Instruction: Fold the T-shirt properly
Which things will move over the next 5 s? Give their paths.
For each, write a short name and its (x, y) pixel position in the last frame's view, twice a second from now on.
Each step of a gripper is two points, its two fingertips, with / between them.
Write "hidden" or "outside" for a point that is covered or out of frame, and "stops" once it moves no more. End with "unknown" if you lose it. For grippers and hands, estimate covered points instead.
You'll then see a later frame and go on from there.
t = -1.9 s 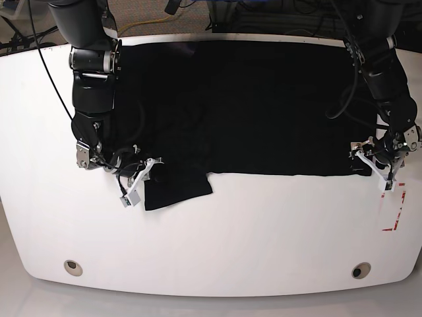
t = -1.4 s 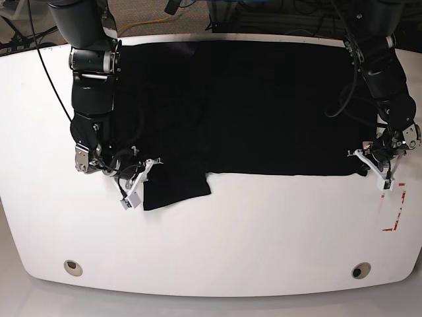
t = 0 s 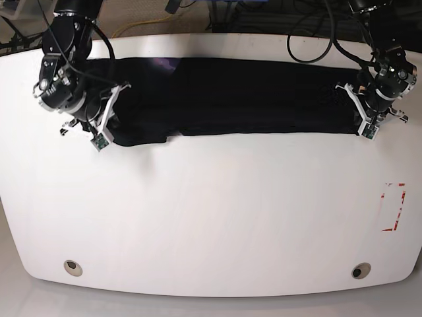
black T-shirt with colourful print: (226, 98) (222, 89) (222, 91) (219, 103) (217, 115) (215, 122) (215, 122) (208, 125) (197, 129) (182, 130) (175, 131)
robot's left gripper: (359, 130)/(358, 130) (358, 115)/(356, 115) (382, 125)/(360, 115) (361, 125)/(339, 114) (347, 120)/(326, 111) (356, 136)/(331, 129) (368, 121)/(343, 121) (345, 130)/(325, 131) (330, 143)/(327, 142) (249, 163)/(246, 161) (229, 159)/(216, 150)
robot's right gripper: (116, 127)/(115, 128) (120, 87)/(113, 90) (107, 85)/(75, 93) (132, 91)/(122, 94) (116, 112)/(110, 113) (104, 128)/(98, 129) (107, 120)/(101, 121) stops

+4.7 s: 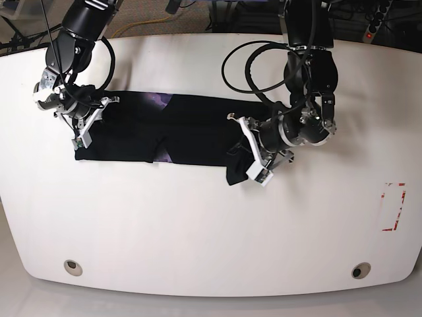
black T-shirt with colourful print: (175, 131) (175, 131) (175, 131) (175, 131) (175, 131) (177, 135) (179, 140) (181, 145) (201, 148) (208, 148) (214, 147)
robot's left gripper: (237, 159)/(233, 157) (214, 158)/(195, 144) (228, 176)/(207, 157) (267, 148)/(247, 136) (266, 146)/(246, 135) (266, 146)/(247, 135) (266, 146)/(246, 134) (260, 142)/(241, 130) (255, 138)/(236, 124) (251, 137)/(232, 123) (276, 152)/(255, 142)
robot's right gripper: (106, 118)/(101, 119) (107, 119)/(101, 119) (109, 119)/(104, 120) (99, 138)/(76, 139) (85, 133)/(68, 124) (113, 137)/(101, 132) (104, 143)/(102, 143) (133, 158)/(131, 159) (188, 171)/(186, 172) (219, 167)/(211, 170) (246, 150)/(220, 162)

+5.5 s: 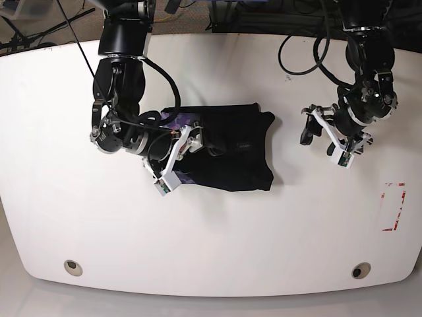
black T-shirt with colourful print: (218, 147) (218, 147) (220, 144) (230, 145) (251, 148) (274, 151) (274, 151) (299, 154) (389, 131) (410, 119) (414, 117)
robot's left gripper: (324, 159)/(302, 150) (298, 164)/(276, 148) (251, 147)/(231, 130) (273, 156)/(255, 141) (303, 181)/(286, 163) (290, 189)/(271, 169) (281, 176)/(253, 164) (304, 163)/(278, 154) (400, 143)/(377, 132) outside/(416, 136) (394, 172)/(369, 158)
robot's right gripper: (224, 153)/(198, 166) (188, 181)/(166, 188) (189, 180)/(179, 183) (181, 158)/(171, 162) (203, 134)/(193, 141) (254, 122)/(245, 131) (206, 141)/(196, 149) (180, 146)/(170, 152) (172, 149)/(161, 157) (174, 138)/(163, 146) (165, 154)/(152, 162)

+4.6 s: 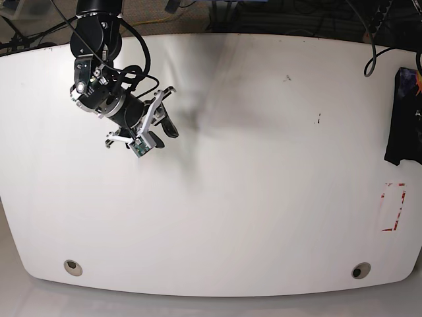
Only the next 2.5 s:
robot's left gripper: outside/(421, 144) (382, 178)/(356, 165) (359, 156)/(328, 150) (340, 57)/(308, 53) outside outside
robot's right gripper: (174, 138)/(162, 146) (166, 156)/(153, 164) (129, 138)/(115, 142) (124, 55)/(112, 58) outside outside

